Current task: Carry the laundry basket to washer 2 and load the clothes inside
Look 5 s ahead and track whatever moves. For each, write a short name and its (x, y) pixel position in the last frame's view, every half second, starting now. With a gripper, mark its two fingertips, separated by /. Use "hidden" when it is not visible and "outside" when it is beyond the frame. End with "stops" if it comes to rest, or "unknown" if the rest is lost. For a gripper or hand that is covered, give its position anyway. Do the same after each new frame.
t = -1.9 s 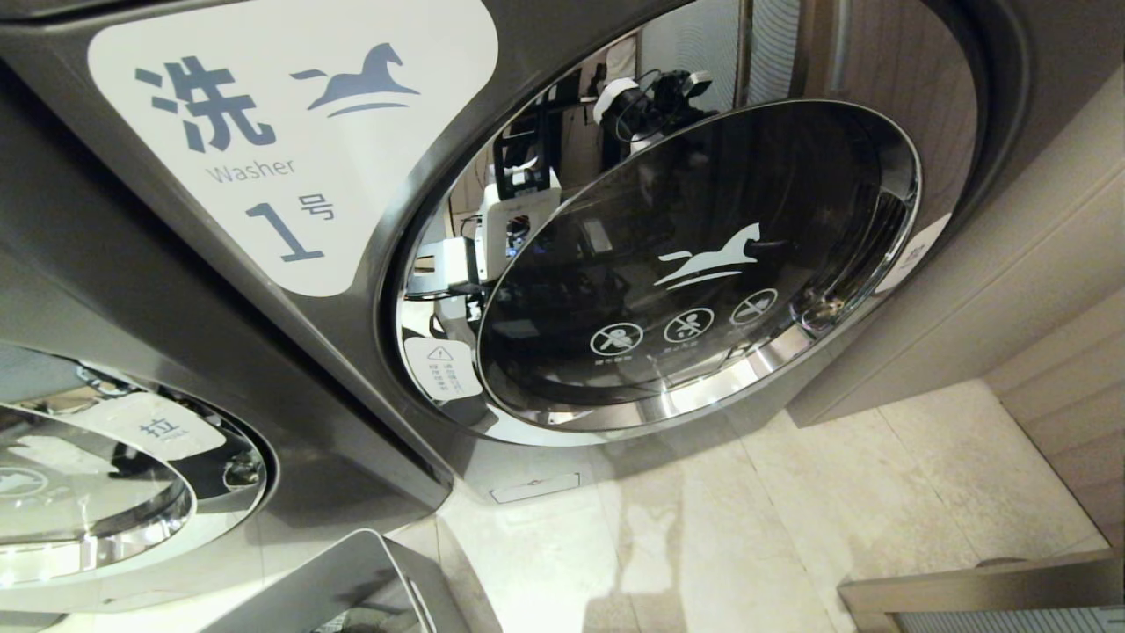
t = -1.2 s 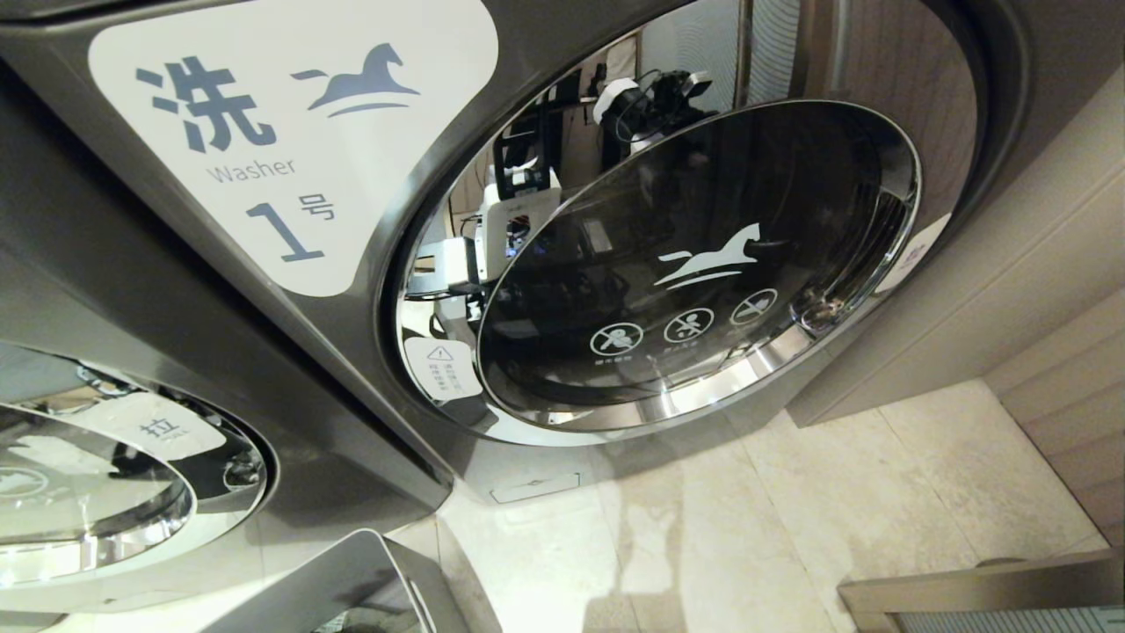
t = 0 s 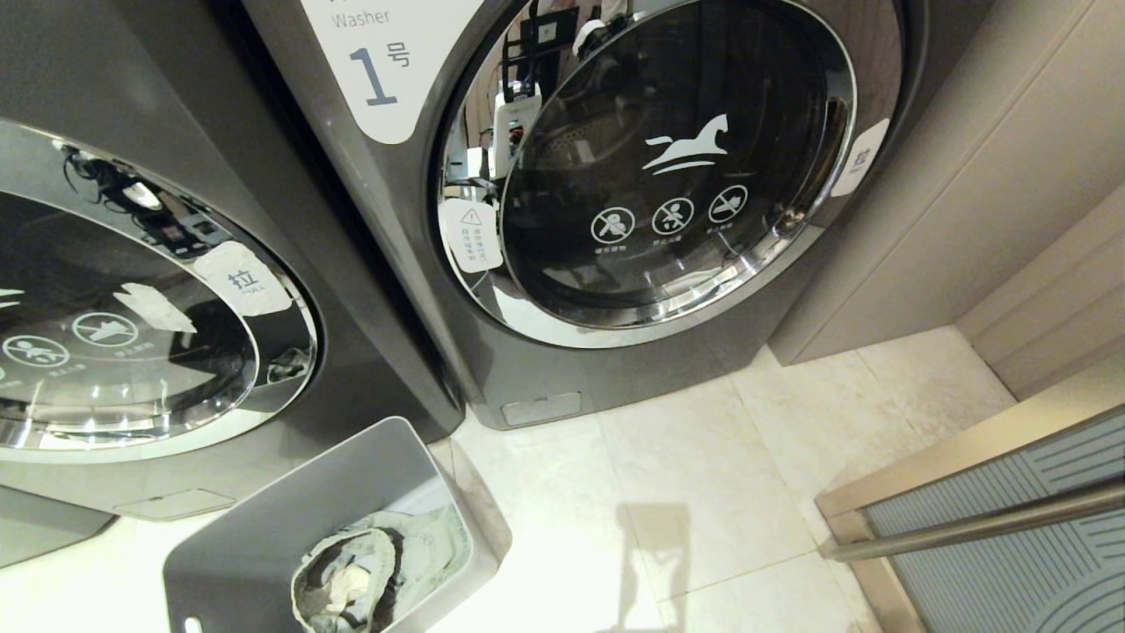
robot's left gripper: outside outside outside outside outside outside outside (50, 599)/(55, 600) (241, 512)/(243, 514) (294, 443)/(324, 459) (316, 366)/(362, 384)

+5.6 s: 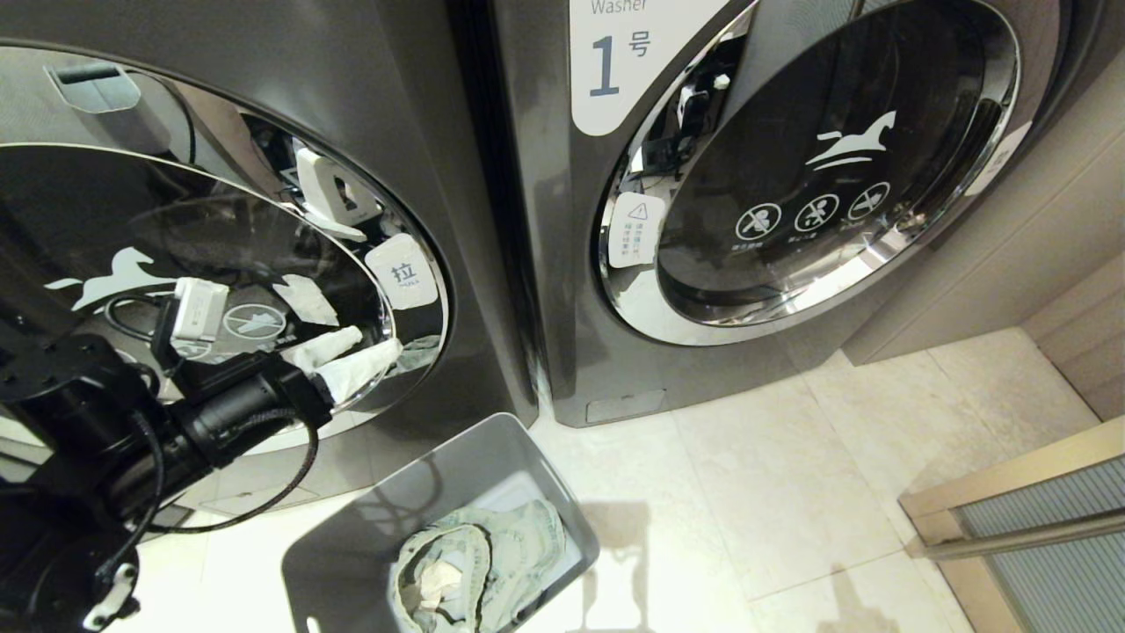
robot's left gripper: (348, 323)/(392, 332) (362, 300)/(405, 308) (364, 299)/(407, 308) (357, 303)/(406, 316) (355, 335)/(400, 339) (355, 324)/(400, 324) (373, 300)/(416, 299) (381, 284)/(422, 279) (394, 284)/(435, 281) (403, 281)/(429, 279) (416, 278)/(433, 276)

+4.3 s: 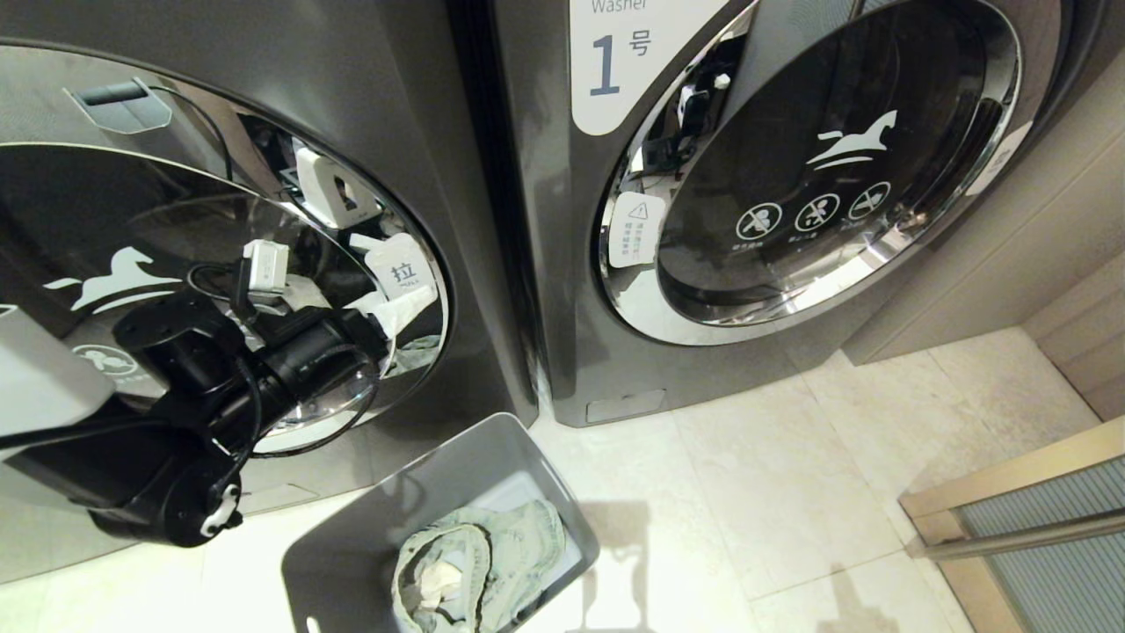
robot's left gripper: (397, 283)/(434, 280) (411, 278)/(429, 277) (422, 281)/(439, 279) (422, 297)/(438, 296) (427, 303)/(444, 302) (428, 303)/(444, 302) (425, 314)/(442, 313) (460, 327)/(462, 327) (436, 336)/(437, 336) (414, 329)/(435, 328) (380, 318)/(426, 316)

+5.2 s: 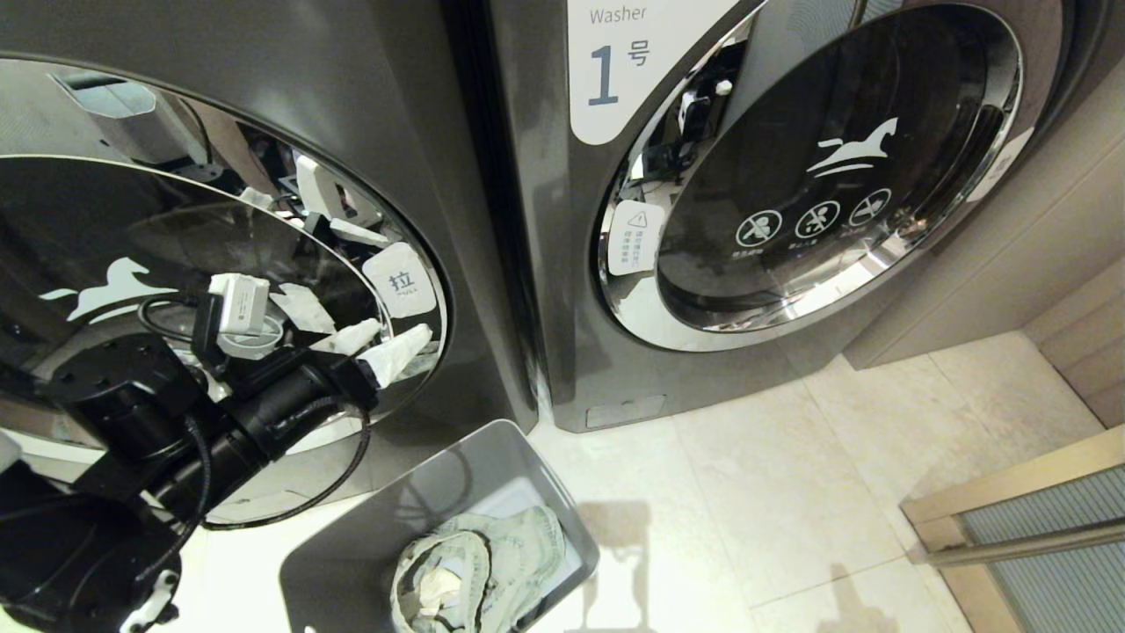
robot's left gripper: (364, 316)/(418, 319) (365, 307)/(419, 310) (384, 291)/(435, 295) (395, 289)/(433, 292) (405, 289)/(427, 290) (414, 302)/(434, 305) (424, 314)/(443, 318) (429, 316)/(448, 320) (427, 322)/(446, 326) (460, 341)/(461, 342) (435, 351)/(437, 352)

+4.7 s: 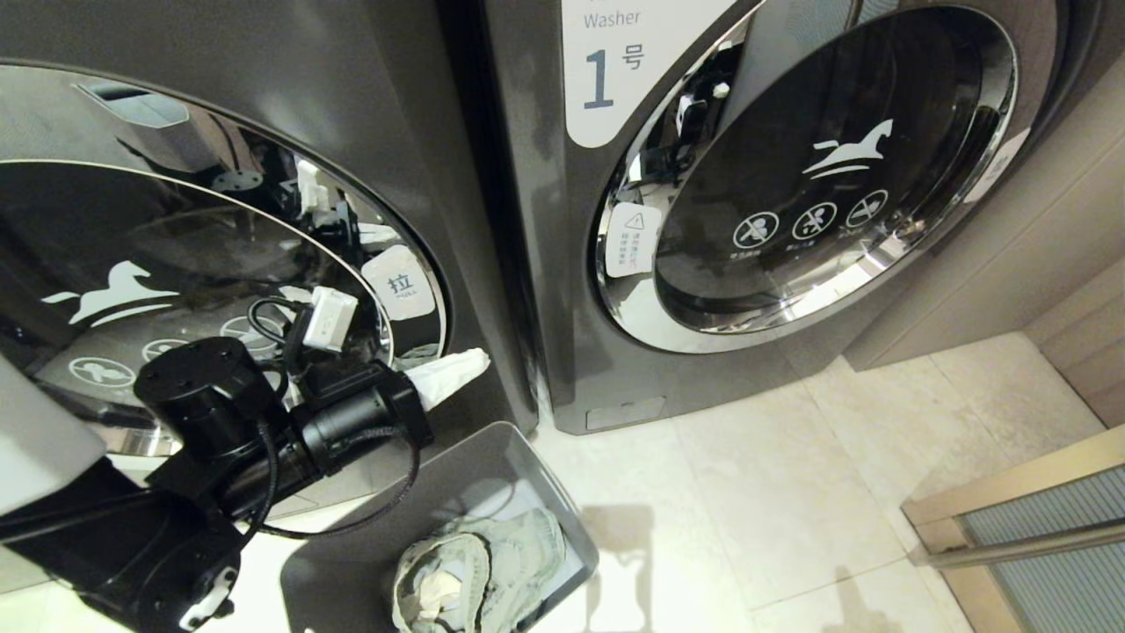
robot's left gripper: (455, 340)/(457, 340) (433, 349)/(435, 349) (423, 345)/(425, 346) (393, 340)/(419, 344) (358, 312)/(407, 320) (356, 303)/(407, 310) (373, 302)/(420, 309) (388, 292)/(435, 299) (401, 290)/(447, 298) (413, 292)/(439, 295) (431, 298)/(449, 301)

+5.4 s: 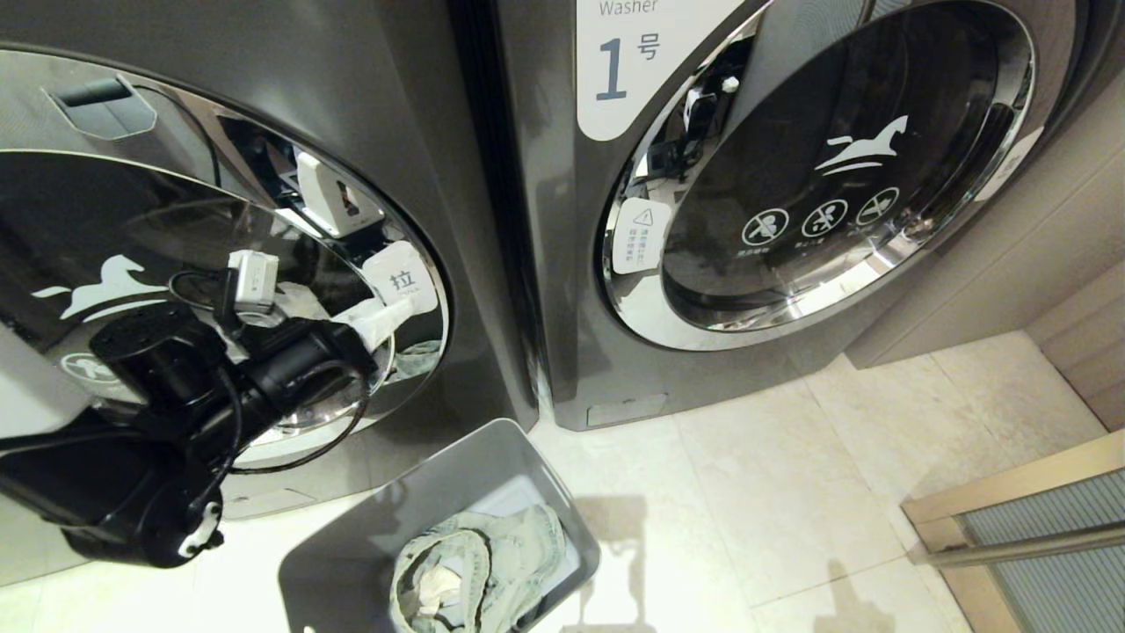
robot's left gripper: (432, 310)/(450, 314) (463, 337)/(468, 339) (469, 348)/(471, 349) (380, 331)/(382, 331) (275, 344)/(277, 343) (260, 369)/(262, 369) (261, 374)/(263, 374) (273, 380)/(276, 380) (297, 388)/(303, 389) (287, 381)/(327, 388) (265, 396)/(319, 409)

